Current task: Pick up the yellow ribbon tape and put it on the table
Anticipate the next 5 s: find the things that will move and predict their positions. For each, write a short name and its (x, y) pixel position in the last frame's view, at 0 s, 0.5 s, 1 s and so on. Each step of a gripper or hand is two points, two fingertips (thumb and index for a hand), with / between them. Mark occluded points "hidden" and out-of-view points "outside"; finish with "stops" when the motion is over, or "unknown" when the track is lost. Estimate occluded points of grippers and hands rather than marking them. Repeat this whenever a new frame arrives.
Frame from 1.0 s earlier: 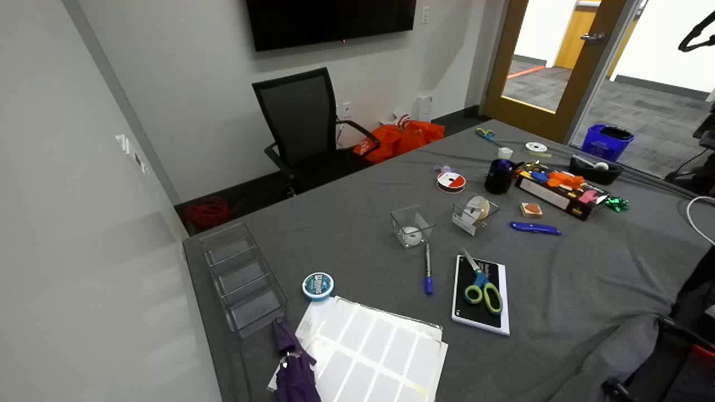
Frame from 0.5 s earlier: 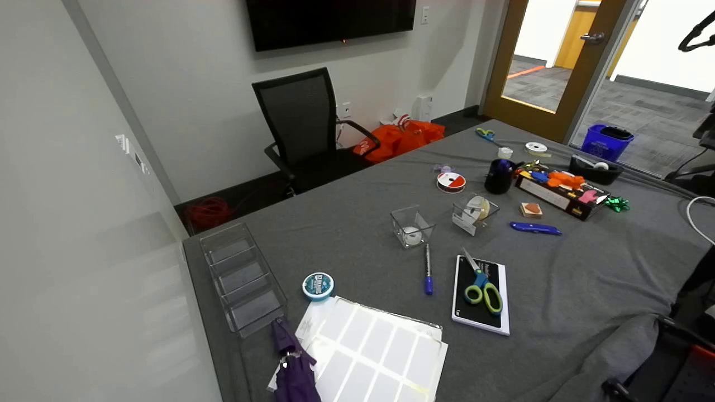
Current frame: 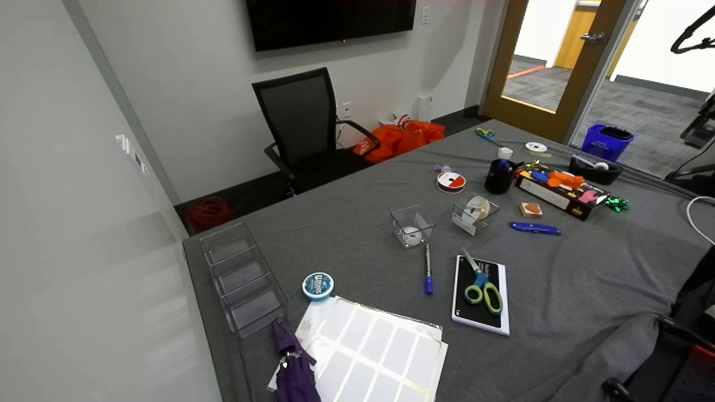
human hand: outside (694, 147)/(683, 148) (674, 160)/(659, 163) (695, 125)/(683, 127) (699, 107)/(688, 111) (692, 114)/(679, 117) (685, 121)/(669, 124) (686, 122)/(669, 127) (684, 127)/(667, 132) (685, 127)/(669, 131) outside
gripper: (688, 136)/(694, 143) (602, 138)/(588, 136) (549, 159)/(522, 153) (520, 168)/(490, 157) (520, 170)/(490, 160) (520, 197)/(490, 188) (509, 202)/(480, 192) (496, 203)/(476, 196) (492, 203)/(478, 198) (488, 204)/(479, 201) (484, 202)/(477, 200)

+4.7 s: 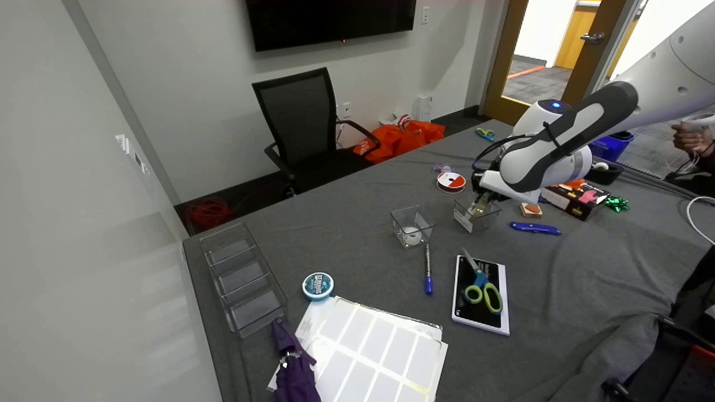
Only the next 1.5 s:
yellow ribbon spool: (478, 208) (477, 204) (485, 197) (517, 210)
gripper: (484, 203)/(478, 200) (483, 199)/(476, 196) (489, 186)/(482, 183) (526, 197)/(518, 195)

